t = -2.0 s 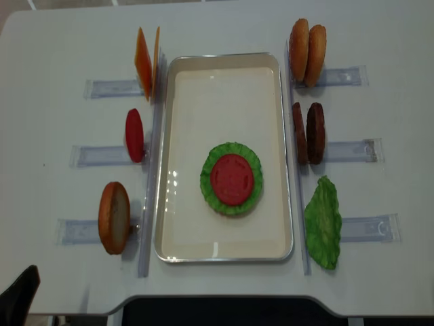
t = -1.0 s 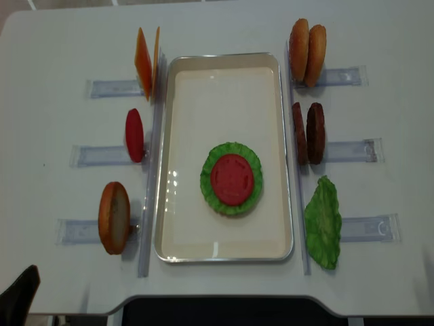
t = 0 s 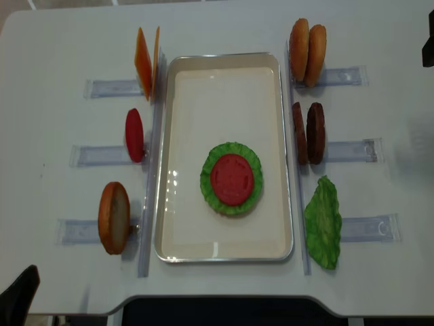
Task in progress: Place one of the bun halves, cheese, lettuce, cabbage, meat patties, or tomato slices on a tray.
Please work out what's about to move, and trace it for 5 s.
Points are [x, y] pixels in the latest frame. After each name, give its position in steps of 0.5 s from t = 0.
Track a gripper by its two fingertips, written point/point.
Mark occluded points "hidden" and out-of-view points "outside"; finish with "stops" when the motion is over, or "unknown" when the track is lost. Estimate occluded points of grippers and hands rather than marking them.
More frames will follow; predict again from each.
right gripper: [424, 66]/[433, 68] [387, 45]/[433, 47] [323, 78]/[370, 79] [290, 111]/[336, 108] [281, 116]/[325, 113] [275, 117]/[318, 114] [271, 120]/[313, 117] [269, 123]/[310, 121] [273, 126]/[309, 124] [281, 128]/[309, 126] [288, 125]/[309, 123]

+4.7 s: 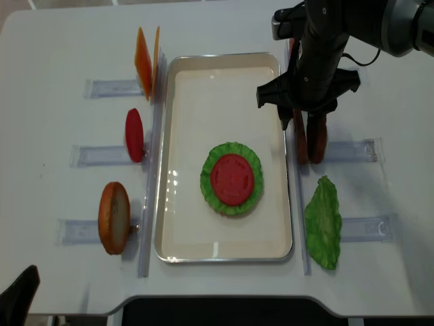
brown meat patty: [300, 133] [302, 129] [304, 125] [290, 128] [265, 136] [240, 145] [227, 156] [222, 169] [222, 170] [225, 171] [230, 175]
right gripper: [284, 129]/[309, 127] [291, 122]/[309, 121] [299, 114]/[309, 114] [289, 116]/[294, 117] [266, 124]/[270, 127] [244, 131]/[245, 138] [232, 143]/[231, 150] [229, 156]/[227, 162] [229, 158]/[227, 163] [229, 158]/[227, 162] [237, 159]/[232, 162]

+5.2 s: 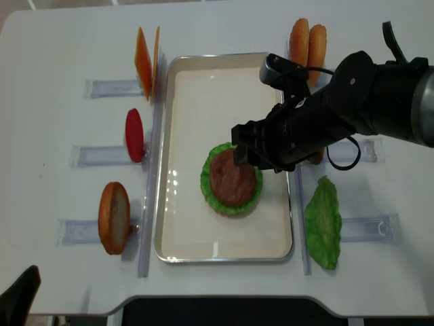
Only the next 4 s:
right gripper: [243, 160]/[235, 163] [273, 134]/[285, 135] [303, 108]/[334, 106] [320, 93]/[361, 90] outside outside outside outside outside

